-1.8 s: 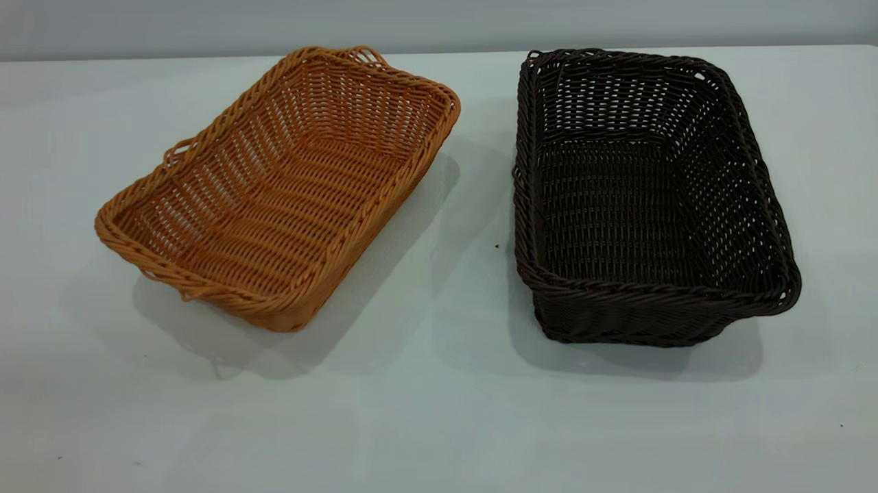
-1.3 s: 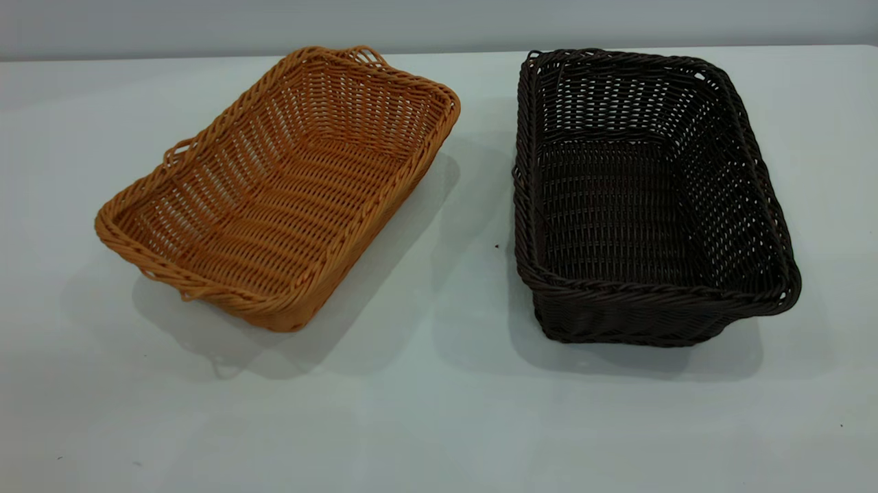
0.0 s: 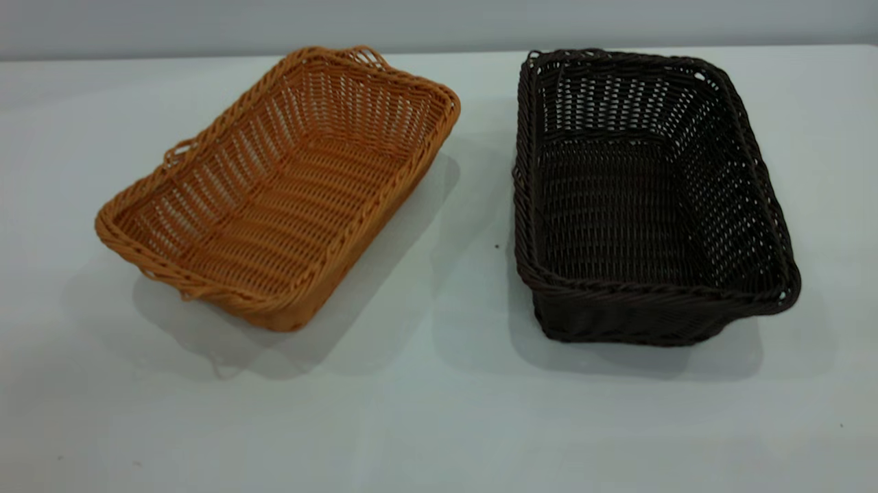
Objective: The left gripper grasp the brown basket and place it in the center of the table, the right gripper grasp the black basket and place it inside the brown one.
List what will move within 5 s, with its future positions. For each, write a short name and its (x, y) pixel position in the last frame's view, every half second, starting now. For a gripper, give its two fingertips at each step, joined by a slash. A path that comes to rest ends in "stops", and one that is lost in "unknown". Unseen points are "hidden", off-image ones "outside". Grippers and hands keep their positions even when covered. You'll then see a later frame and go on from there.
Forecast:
brown wicker basket: (281, 188) (281, 188) (281, 188) (281, 188) (281, 188) (281, 188) (281, 188) (281, 188) (285, 186) (284, 185) (307, 200)
black wicker basket: (646, 197) (646, 197) (646, 197) (646, 197) (646, 197) (644, 195) (641, 192) (637, 188) (629, 182) (644, 143) (704, 53)
robot's left gripper: outside outside outside outside outside/(39, 41) (105, 67)/(163, 70) (161, 98)/(211, 107) (210, 149)/(254, 158) (230, 167)/(240, 169) (233, 163)/(240, 165) (274, 152)/(278, 157)
robot's right gripper: outside outside (725, 223)/(796, 276) (581, 260)/(622, 328) (638, 290)/(670, 355) (681, 264)/(709, 325) (664, 287)/(688, 345) (659, 272)/(681, 326) (678, 291)/(683, 304) (691, 269)/(694, 278) (784, 94)/(789, 103)

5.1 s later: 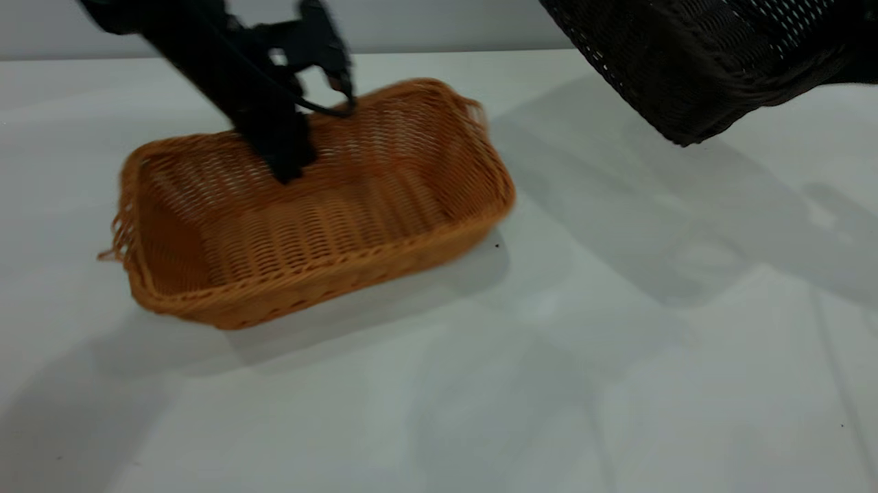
brown wicker basket: (316, 205) (405, 211) (413, 214) (413, 214) (413, 214) (413, 214) (414, 214) (419, 215) (438, 219) stops
black wicker basket: (722, 27) (712, 7) (725, 7) (620, 43) (514, 79) (434, 130) (410, 158) (414, 167) (431, 170) stops
robot's left gripper: (308, 154)/(310, 160) (436, 158)/(436, 166) (443, 140)/(443, 170) (434, 57)/(434, 97) outside outside stops
robot's right gripper: (787, 72)/(792, 81) (783, 21)/(788, 30) (824, 19)/(829, 28) (871, 16)/(876, 26) (717, 58)/(725, 66) (577, 150)/(586, 153) (563, 173)/(572, 176) (563, 174)/(582, 181) (564, 158)/(621, 170) (670, 7)/(733, 10) outside

